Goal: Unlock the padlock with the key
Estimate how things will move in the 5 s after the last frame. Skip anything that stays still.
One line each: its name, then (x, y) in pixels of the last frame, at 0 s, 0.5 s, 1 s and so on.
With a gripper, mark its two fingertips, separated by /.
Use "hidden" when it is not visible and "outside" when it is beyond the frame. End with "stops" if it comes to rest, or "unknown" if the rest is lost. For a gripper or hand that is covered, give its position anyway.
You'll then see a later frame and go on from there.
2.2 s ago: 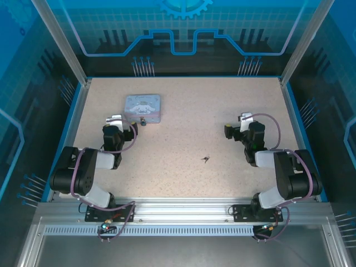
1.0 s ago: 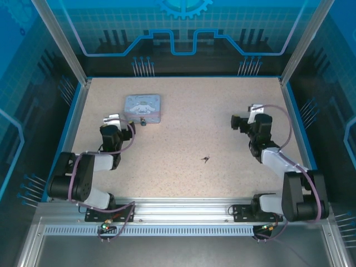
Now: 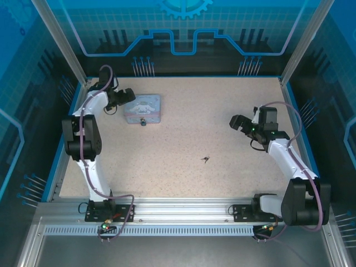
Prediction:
blue and pink tin box: (143, 108) (166, 114) (186, 119) stops
small blue padlock: (144, 122) (166, 128) (185, 133) stops
robot's left gripper: (115, 105)/(131, 98) (139, 105)/(154, 100) (168, 115)/(184, 116) (170, 121)/(185, 121) (164, 123)/(179, 123) (159, 115)/(175, 112) (157, 119)/(172, 112) stops
robot's right gripper: (233, 122)/(249, 130) (228, 129)/(243, 137) (221, 120)/(235, 129) (208, 108)/(222, 118) (194, 103)/(207, 113) (196, 106)/(210, 116) (198, 143)/(214, 142) (205, 159)/(215, 156) (204, 161)/(213, 157) stops

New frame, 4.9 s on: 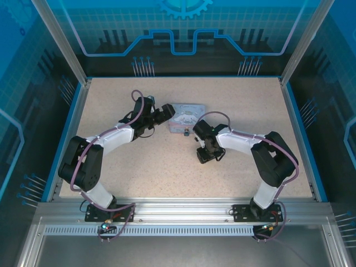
robot's right gripper: (203, 160)/(211, 156) (204, 160)/(211, 157) (205, 161)/(209, 159) (206, 158)/(206, 158) (205, 161)/(208, 160) (204, 161)/(209, 158) (202, 160)/(208, 158) (204, 160)/(204, 159) (199, 161)/(207, 157) (200, 163)/(208, 159) (203, 164)/(209, 162)

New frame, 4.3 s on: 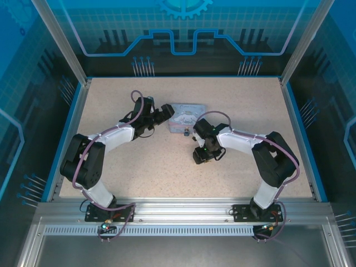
small keys on a ring: (206, 161) hidden hidden hidden (200, 152) (200, 144) (200, 138) (202, 136) (203, 135) (203, 135) (204, 131)
robot's left gripper: (158, 120)/(171, 111) (158, 120)/(172, 112) (158, 120)/(172, 112) (158, 120)/(172, 112) (160, 120)/(173, 111) (171, 126)/(177, 116) (191, 131)/(195, 124) (197, 134)/(200, 129) (201, 136)/(203, 132) (203, 134)/(203, 134) (206, 130)/(206, 130)
robot's right gripper: (198, 161)/(207, 157) (201, 163)/(208, 160) (204, 164)/(209, 162) (204, 163)/(208, 162) (204, 160)/(204, 160) (204, 147)/(204, 147) (202, 142)/(203, 142) (204, 139)/(205, 139) (205, 138)/(206, 138) (205, 140)/(206, 140) (212, 130)/(222, 132)

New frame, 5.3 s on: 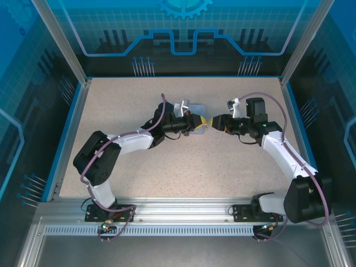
small keys on a ring: (206, 125) (206, 125) (205, 125) (205, 124) (205, 123) (202, 126) (199, 127) (198, 127) (195, 125) (195, 125) (192, 119)
robot's left gripper: (205, 122)/(205, 122) (206, 121)/(206, 121) (206, 121)/(206, 121) (206, 121)/(206, 120) (206, 120)/(206, 120) (195, 124)/(200, 117) (189, 126)/(194, 118) (191, 128)/(196, 120) (193, 125)/(196, 120) (194, 123)/(195, 122) (193, 119)/(193, 118)
robot's right gripper: (210, 123)/(215, 125) (207, 121)/(210, 123) (206, 124)/(208, 125) (205, 125)/(206, 126) (205, 126)/(205, 126) (203, 127)/(203, 127) (203, 126)/(203, 126) (202, 123)/(202, 123) (198, 125)/(199, 125) (198, 125)/(198, 125) (200, 125)/(218, 119)

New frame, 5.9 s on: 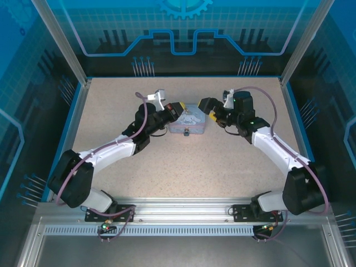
robot's right gripper: (199, 105)/(209, 115) (203, 104)/(213, 116) (196, 101)/(198, 108) (189, 104)/(191, 108) (188, 105)/(188, 109) (188, 106)/(188, 108) (187, 107)/(187, 108) (187, 106)/(187, 108) (187, 106)/(187, 108) (188, 107)/(188, 108) (191, 108)/(191, 108)

